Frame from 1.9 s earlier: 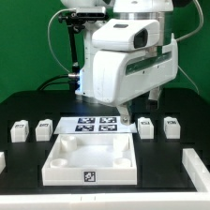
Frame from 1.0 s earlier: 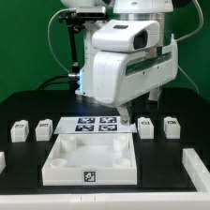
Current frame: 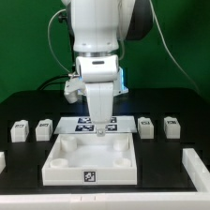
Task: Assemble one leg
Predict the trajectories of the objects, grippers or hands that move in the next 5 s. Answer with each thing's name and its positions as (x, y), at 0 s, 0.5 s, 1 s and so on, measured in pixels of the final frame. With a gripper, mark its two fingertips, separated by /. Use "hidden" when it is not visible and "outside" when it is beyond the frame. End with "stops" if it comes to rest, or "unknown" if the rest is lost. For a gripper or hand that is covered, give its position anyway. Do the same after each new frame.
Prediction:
white square tabletop: (93, 158) (93, 158) (93, 158) (94, 159) (103, 161) (122, 167) (141, 173) (145, 174) stops
gripper: (100, 134)/(98, 122) (96, 150)/(95, 137) (96, 146)/(95, 141) (95, 144)/(95, 143) (95, 144)/(95, 143) (117, 154)/(117, 153) (141, 158)/(141, 157) (141, 160)/(140, 155) (142, 165)/(139, 150) (142, 164)/(139, 149) (159, 126)/(170, 115)

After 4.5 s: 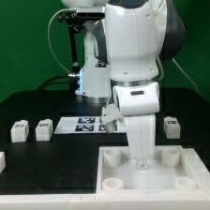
white table leg with tags: (172, 128) (172, 128) (172, 128) (172, 128) (172, 128) (172, 128) (172, 128) (172, 128) (174, 124) (175, 120) (176, 106)
gripper: (142, 164)/(139, 149) (159, 126)/(170, 115) (154, 130)/(176, 121) (166, 124)/(196, 120) (163, 121)/(192, 118) (165, 118)/(193, 116) (164, 124)/(192, 123) (165, 127)/(187, 126) (170, 127)/(182, 126) (171, 118)/(183, 117) (169, 105)/(184, 103)

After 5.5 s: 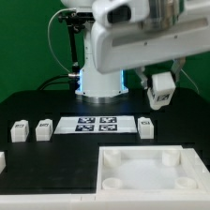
white table leg with tags: (161, 91) (156, 100) (185, 129) (194, 146) (188, 154) (188, 157) (187, 161) stops
gripper: (151, 87)/(168, 83) (148, 88)/(166, 85) (175, 120)/(196, 116) (182, 135)/(201, 131) (177, 143)/(195, 139) (176, 150)/(194, 147) (169, 152)/(200, 147) (164, 153)/(205, 146) (168, 149)/(208, 142) (167, 152)/(208, 144) (165, 153)/(208, 144)

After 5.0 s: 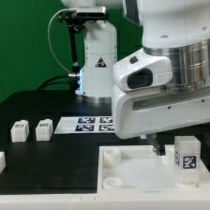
white table leg with tags: (187, 162) (186, 162) (187, 162) (188, 163) (186, 163) (186, 163) (187, 164) (184, 164) (182, 164) (184, 164) (184, 164)
gripper: (165, 153)/(208, 144) (175, 150)/(198, 148) (179, 147)/(197, 152) (184, 148)/(191, 155) (177, 149)/outside (166, 158)/outside (177, 158)/(197, 155) (175, 156)/(195, 155) (173, 158)/(193, 159) (176, 156)/(192, 160) (178, 155)/(192, 160)

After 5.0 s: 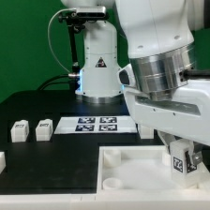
white table leg with tags: (184, 164) (185, 165) (187, 165) (187, 165) (186, 165) (185, 165) (188, 165) stops
gripper: (178, 155)/(192, 160) (182, 154)/(190, 161) (168, 154)/(206, 161) (167, 161)/outside (179, 159)/(200, 157) (181, 155)/(197, 160) (193, 157)/(195, 167) (192, 158)/(195, 167) (174, 155)/(208, 166) (164, 158)/(208, 156) (176, 156)/(202, 159)

